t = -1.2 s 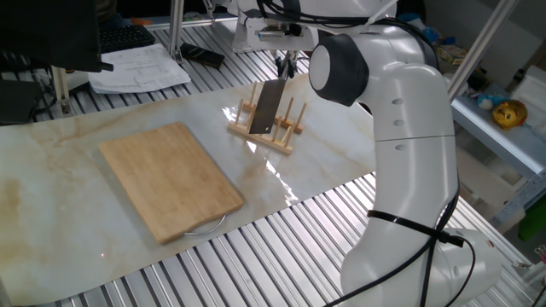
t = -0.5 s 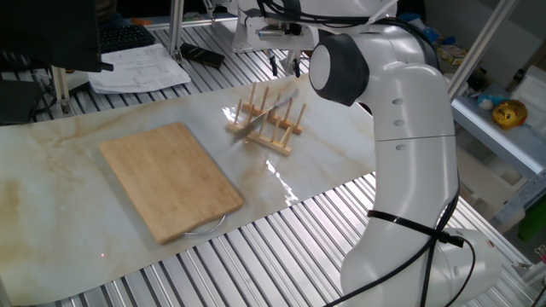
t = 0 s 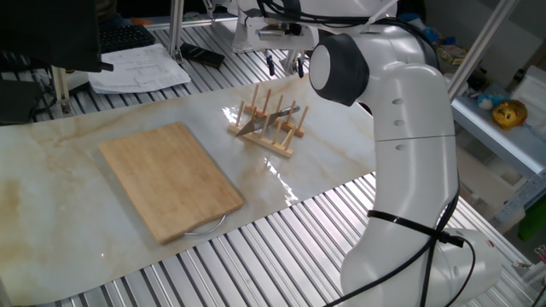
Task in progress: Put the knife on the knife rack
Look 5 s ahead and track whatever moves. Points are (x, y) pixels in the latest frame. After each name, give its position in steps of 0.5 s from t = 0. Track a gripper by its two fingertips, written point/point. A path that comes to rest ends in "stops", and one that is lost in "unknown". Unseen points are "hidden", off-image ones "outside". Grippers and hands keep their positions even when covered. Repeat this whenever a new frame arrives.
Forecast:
gripper: (290, 77)/(283, 77) (299, 77)/(273, 74) (296, 77)/(270, 73) (293, 75)/(264, 69) (292, 73)/(262, 70) (292, 73)/(262, 70) (292, 73)/(262, 70) (292, 73)/(262, 70) (278, 73)/(278, 73) stops

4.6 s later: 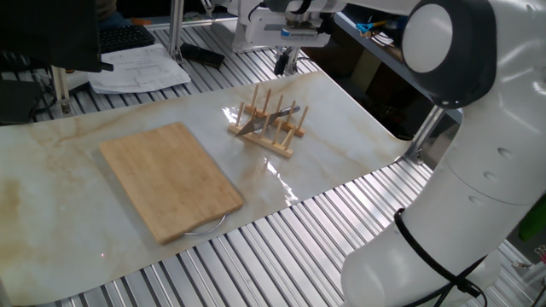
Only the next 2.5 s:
gripper: (278, 75)/(278, 75) (279, 75)/(279, 75) (278, 74)/(278, 74) (278, 76)/(278, 76) (267, 79)/(267, 79) (257, 87)/(257, 87)

